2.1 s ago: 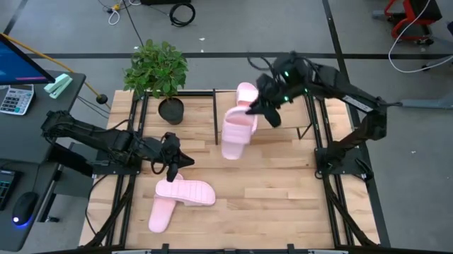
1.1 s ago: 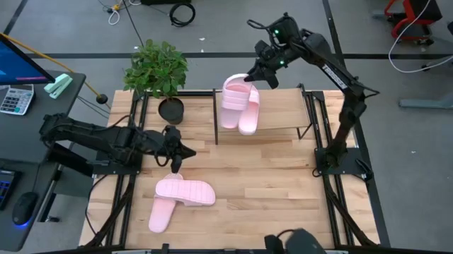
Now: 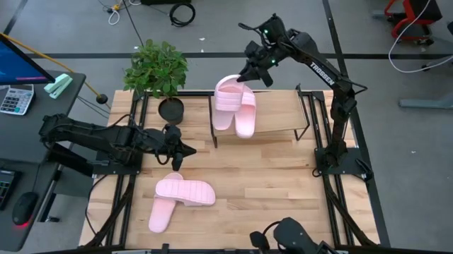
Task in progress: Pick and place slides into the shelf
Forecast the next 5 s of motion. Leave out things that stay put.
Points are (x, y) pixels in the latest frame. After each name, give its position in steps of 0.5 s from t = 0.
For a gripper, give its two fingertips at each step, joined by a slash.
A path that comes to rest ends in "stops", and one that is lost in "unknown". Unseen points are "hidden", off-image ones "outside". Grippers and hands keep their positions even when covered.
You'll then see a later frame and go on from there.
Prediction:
pink slide sandal: (228, 102) (229, 99) (227, 105) (228, 102) (222, 113) (219, 108) (217, 113) (215, 112) (213, 105) (218, 108) (222, 111)
robot's left gripper: (196, 151)/(196, 151) (196, 151)/(196, 151) (197, 146)/(198, 146) (199, 136)/(199, 136) (200, 124)/(202, 126) (204, 126)/(208, 131) (204, 126)/(209, 132) (206, 128)/(207, 130) (206, 126)/(208, 127) (213, 126)/(214, 125) (220, 133)/(222, 132)
robot's right gripper: (237, 80)/(236, 79) (241, 75)/(240, 73) (239, 80)/(238, 79) (240, 79)/(239, 78) (234, 90)/(233, 89) (229, 85)/(228, 83) (229, 91)/(227, 89) (228, 91)/(225, 88) (231, 83)/(225, 71) (249, 67)/(249, 53) (257, 90)/(257, 78)

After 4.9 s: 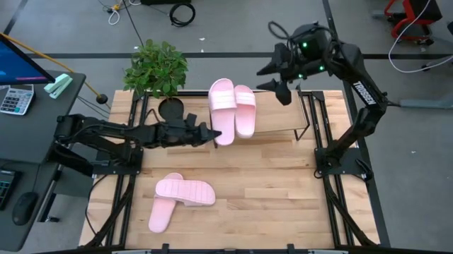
robot's right gripper: (256, 88)/(256, 75) (257, 104)/(257, 91) (257, 110)/(256, 97) (257, 116)/(255, 103) stops

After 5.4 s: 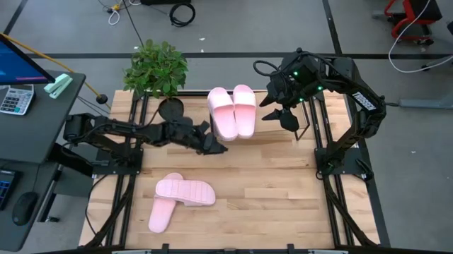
robot's left gripper: (224, 152)/(228, 150) (217, 175)/(221, 175) (202, 155)/(203, 156) (173, 125)/(173, 125) (168, 120)/(168, 120) stops
robot's right gripper: (262, 120)/(260, 107) (260, 126)/(258, 114) (252, 140)/(250, 130) (237, 146)/(232, 134) (226, 143)/(224, 131) (225, 144)/(225, 132) (225, 143)/(225, 131) (226, 136)/(227, 134) (228, 132)/(228, 130) stops

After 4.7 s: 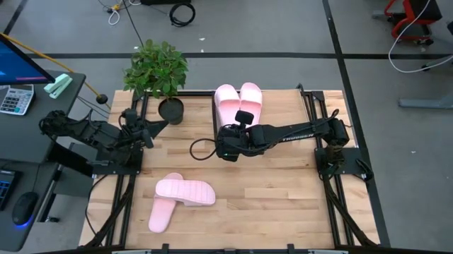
robot's right gripper: (230, 130)/(230, 127) (230, 129)/(231, 127) (228, 131)/(229, 129) (225, 135)/(227, 131) (230, 142)/(233, 131) (242, 137)/(245, 126) (245, 138)/(248, 129) (246, 135)/(246, 134) (244, 135)/(244, 134) stops

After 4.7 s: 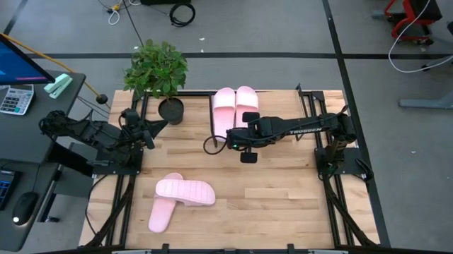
robot's left gripper: (168, 121)/(168, 121) (168, 120)/(168, 121) (168, 121)/(168, 121) (168, 121)/(168, 121) (167, 120)/(168, 120) (167, 120)/(168, 120) (175, 135)/(177, 138) (178, 161)/(180, 166) (176, 175)/(178, 178) (160, 185)/(162, 186) (182, 197)/(182, 198)
robot's right gripper: (244, 137)/(244, 137) (243, 139)/(243, 138) (243, 145)/(243, 138) (244, 140)/(244, 133) (242, 143)/(243, 135) (242, 139)/(242, 130) (225, 164)/(224, 153) (236, 181)/(236, 172) (251, 201)/(252, 191) (256, 222)/(259, 213) (254, 220)/(257, 211)

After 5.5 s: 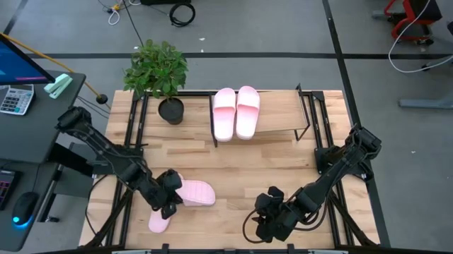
pink slide sandal: (186, 192) (186, 192) (186, 192) (186, 192) (186, 191) (186, 190) (187, 187) (202, 178) (224, 151) (247, 121) (261, 102)
robot's left gripper: (182, 202)/(182, 203) (180, 193)/(180, 194) (178, 197)/(178, 198) (182, 196)/(183, 205) (178, 189)/(179, 205) (180, 187)/(180, 201) (182, 186)/(182, 192) (192, 177)/(193, 182) (214, 154)/(217, 158) (240, 127)/(243, 130) (263, 108)/(265, 107)
robot's right gripper: (252, 220)/(255, 211) (251, 219)/(254, 210) (251, 217)/(254, 209) (250, 216)/(253, 207) (249, 215)/(252, 206) (248, 213)/(251, 204) (248, 212)/(251, 204) (254, 211)/(257, 203) (268, 199)/(270, 193) (281, 199)/(282, 192) (284, 201)/(285, 194)

